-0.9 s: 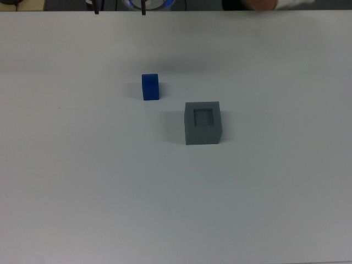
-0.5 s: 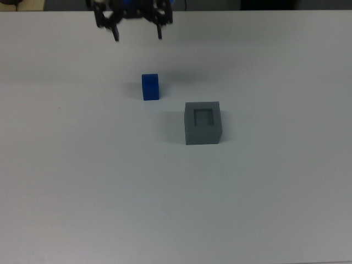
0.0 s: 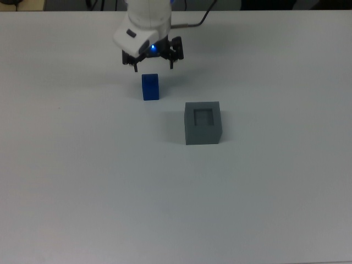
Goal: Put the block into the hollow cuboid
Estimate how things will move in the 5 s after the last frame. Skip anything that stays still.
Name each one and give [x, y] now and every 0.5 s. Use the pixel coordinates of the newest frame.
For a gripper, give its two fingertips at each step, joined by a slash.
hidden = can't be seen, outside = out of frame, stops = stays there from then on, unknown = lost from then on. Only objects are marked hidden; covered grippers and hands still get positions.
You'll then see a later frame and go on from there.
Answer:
blue block: [150, 87] [149, 88] [148, 85] [161, 79] [186, 83] [206, 104] [206, 112] [205, 112] [208, 111] [206, 108] [206, 107]
gripper: [139, 69]/[171, 66] [134, 87]/[163, 84] [140, 85]/[156, 84] [145, 72]/[163, 71] [176, 79]/[196, 76] [203, 104]/[222, 103] [197, 109]/[216, 107] [195, 109]/[213, 108] [200, 108]/[218, 107] [190, 104]/[221, 103] [185, 101]/[219, 100]

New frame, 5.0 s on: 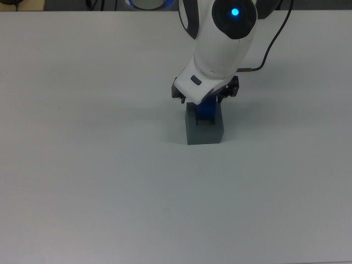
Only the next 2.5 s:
blue block: [206, 107] [206, 107] [207, 100] [205, 92] [208, 107] [209, 112]
gripper: [185, 100]/[219, 99] [190, 97]/[217, 96] [198, 90]/[215, 90] [195, 77]/[213, 75] [198, 99]/[215, 97] [196, 104]/[219, 100]

